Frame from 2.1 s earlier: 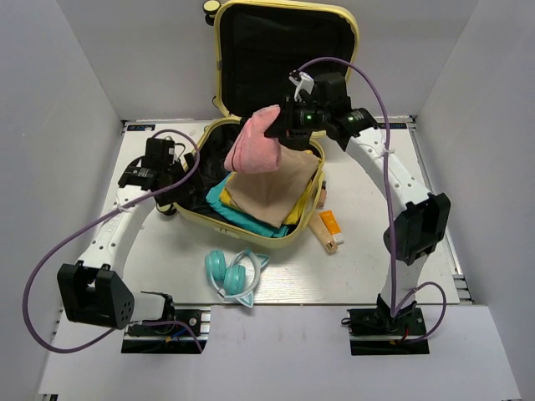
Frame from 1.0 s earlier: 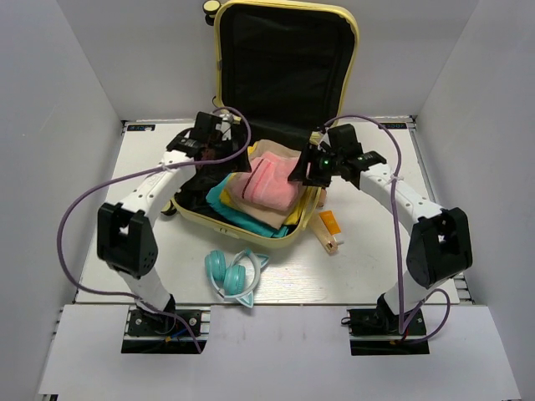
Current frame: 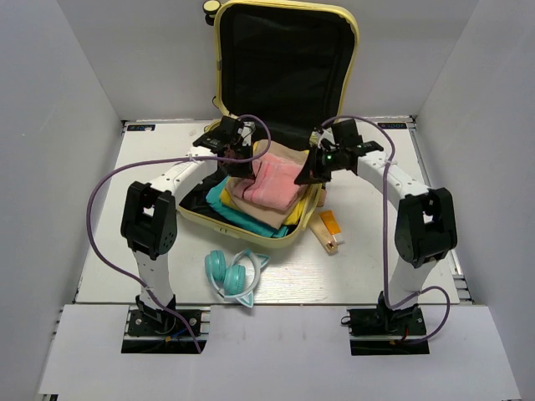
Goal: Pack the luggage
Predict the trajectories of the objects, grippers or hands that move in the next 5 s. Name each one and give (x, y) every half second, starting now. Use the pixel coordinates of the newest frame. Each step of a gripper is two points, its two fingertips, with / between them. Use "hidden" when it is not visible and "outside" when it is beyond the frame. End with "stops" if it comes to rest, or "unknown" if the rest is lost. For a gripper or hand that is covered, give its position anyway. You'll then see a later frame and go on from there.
teal cat-ear headphones: (236, 276) (236, 276) (236, 276) (236, 278) (237, 280) (239, 275) (242, 197) (244, 142) (242, 149) stops
beige cosmetic tube: (323, 234) (323, 234) (323, 234) (323, 234) (323, 234) (323, 234) (323, 234) (323, 234) (323, 234) (324, 232) (328, 213)
robot's left gripper: (253, 177)/(253, 177) (242, 174)/(263, 175) (191, 196)/(221, 192) (193, 273)/(222, 267) (192, 288)/(217, 280) (215, 286)/(217, 286) (239, 202)/(242, 202) (221, 160)/(223, 159) (208, 168)/(230, 156) (185, 168)/(211, 156) (165, 204)/(191, 190)
robot's right gripper: (295, 182)/(295, 182) (298, 172)/(306, 174) (322, 184)/(345, 186) (332, 210)/(356, 214) (334, 210)/(358, 214) (337, 210)/(362, 215) (346, 207)/(372, 213) (335, 222)/(359, 223) (313, 236)/(332, 229) (310, 246)/(326, 238) (336, 233)/(338, 233)

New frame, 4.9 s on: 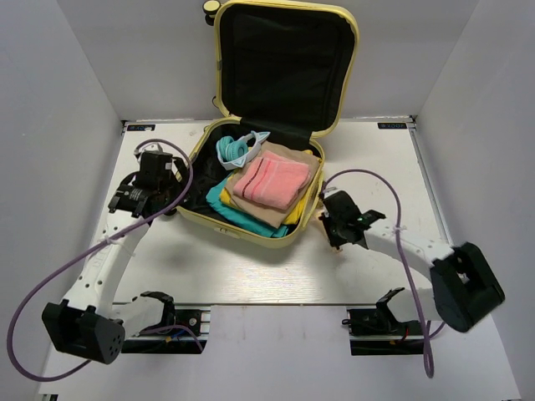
beige cosmetic tube: (327, 231) (316, 167) (228, 181) (204, 185) stops
orange tube with white cap: hidden (334, 226) (334, 226) (334, 226) (332, 222) (325, 184) (269, 178) (213, 187) stops
robot's left gripper: (167, 203)/(194, 190) (163, 211)/(189, 197) (154, 222)/(179, 205) (157, 222)/(182, 206) (163, 223)/(188, 207) stops
robot's right gripper: (331, 239)/(332, 238) (312, 180)/(315, 179) (214, 177)/(231, 169) (307, 199)/(332, 196) (327, 232)/(345, 229) (339, 209)/(341, 209) (237, 166)/(239, 165) (243, 178)/(264, 173) (325, 198)/(350, 202) (320, 195)/(341, 201) (318, 194)/(336, 200)

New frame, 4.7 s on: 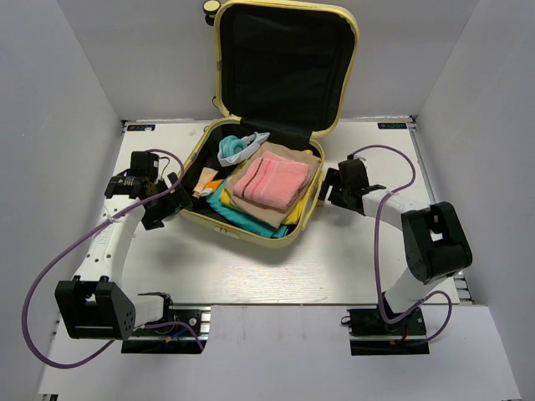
yellow hard-shell suitcase: (264, 129) (263, 129) (262, 129) (262, 129) (262, 129) (262, 129) (262, 129) (263, 129) (262, 132) (253, 152) (246, 172)
small tan foundation bottle: (322, 194) (327, 190) (336, 190) (345, 193) hidden (215, 175) (214, 174) (214, 174) (216, 174) (219, 175) hidden
robot's left gripper: (164, 224)/(190, 209) (165, 222)/(190, 208) (165, 222)/(190, 207) (162, 207)/(187, 192) (150, 210)/(173, 192) (158, 209)/(179, 190) (161, 210)/(182, 193) (170, 212)/(189, 196) (178, 209)/(187, 202) (166, 204)/(189, 188) (113, 217)/(136, 192)
robot's right gripper: (319, 195)/(339, 202) (318, 192)/(336, 198) (321, 188)/(331, 190) (337, 182)/(349, 183) (235, 161)/(244, 159) (207, 166)/(225, 161) (320, 73)/(348, 71) (344, 55)/(364, 52) (347, 60)/(349, 60) (334, 118)/(338, 115) (307, 214)/(316, 189)

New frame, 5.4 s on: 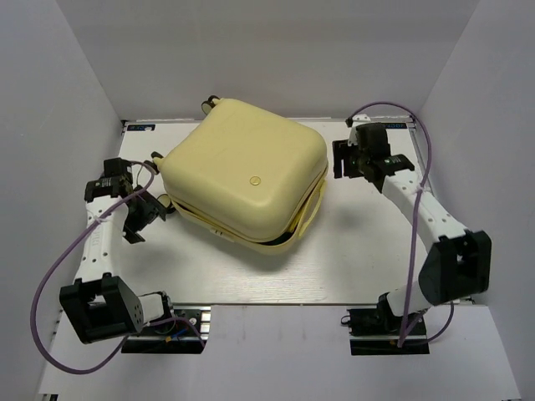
yellow hard-shell suitcase: (245, 175) (245, 175) (246, 167) (243, 169) (260, 176) (262, 174) (262, 174) (262, 174) (257, 172) (254, 171) (253, 164)
robot's left gripper: (144, 239)/(162, 220) (171, 238)/(177, 233) (171, 197)/(174, 194) (186, 154)/(191, 152) (179, 156)/(202, 149) (134, 204)/(160, 187) (187, 260)/(210, 244) (208, 255)/(227, 241) (213, 255)/(229, 240) (213, 258)/(229, 241) (216, 248)/(229, 231)
robot's right gripper: (335, 169)/(356, 166) (334, 153)/(353, 153) (320, 156)/(333, 153) (301, 210)/(313, 200) (304, 230)/(321, 222) (334, 205)/(357, 202) (353, 172)/(374, 175) (356, 154)/(369, 157) (333, 141)/(347, 141) (328, 133)/(345, 132) (329, 140)/(346, 139)

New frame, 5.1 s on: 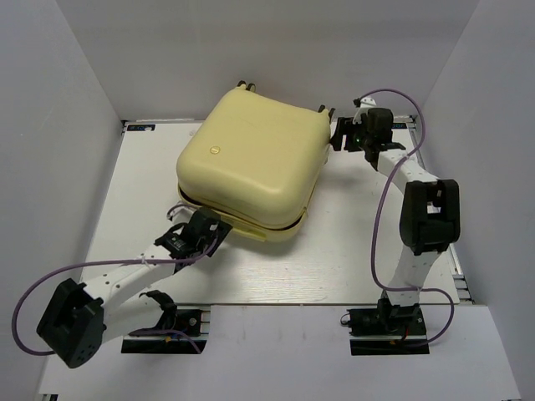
yellow hard-shell suitcase: (253, 162) (256, 152) (249, 156) (249, 156) (249, 156) (245, 158) (242, 159) (238, 160) (235, 160) (230, 158) (226, 155)
robot's left gripper: (218, 241)/(229, 227) (226, 218)/(226, 218) (191, 222)/(191, 222) (184, 233)/(198, 212) (206, 220)/(209, 215) (190, 217)/(191, 215) (179, 215)/(181, 214) stops
robot's right gripper: (329, 141)/(347, 139) (328, 158)/(347, 155) (337, 158)/(359, 154) (338, 157)/(361, 153) (338, 158)/(362, 155) (335, 166)/(353, 161) (306, 211)/(319, 201) (298, 186)/(307, 182) (300, 181)/(300, 181) (306, 169)/(306, 169) (307, 152)/(307, 152)

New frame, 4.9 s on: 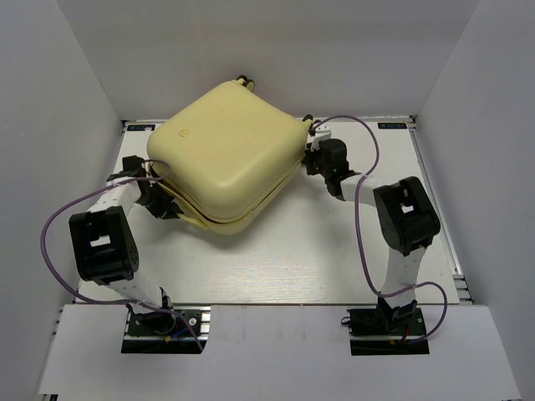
yellow hard-shell suitcase: (227, 155) (225, 154) (218, 150) (212, 146) (228, 153) (245, 158) (258, 154) (259, 141) (258, 136) (255, 135) (256, 139)
robot's left gripper: (178, 216)/(180, 215) (176, 215)/(178, 214) (168, 211)/(169, 210) (162, 209)/(164, 207) (162, 188)/(163, 187) (179, 177)/(181, 177) (189, 170)/(191, 169) (190, 164)/(191, 163) (189, 158)/(191, 158) (188, 151)/(189, 151) (190, 145)/(193, 145)
robot's right gripper: (307, 158)/(307, 158) (302, 143)/(302, 143) (293, 139)/(293, 139) (283, 132)/(283, 132) (292, 152)/(292, 152) (310, 199)/(310, 199) (327, 185)/(327, 185) (324, 162)/(324, 162) (317, 141)/(317, 141) (308, 107)/(308, 107) (308, 124)/(308, 124)

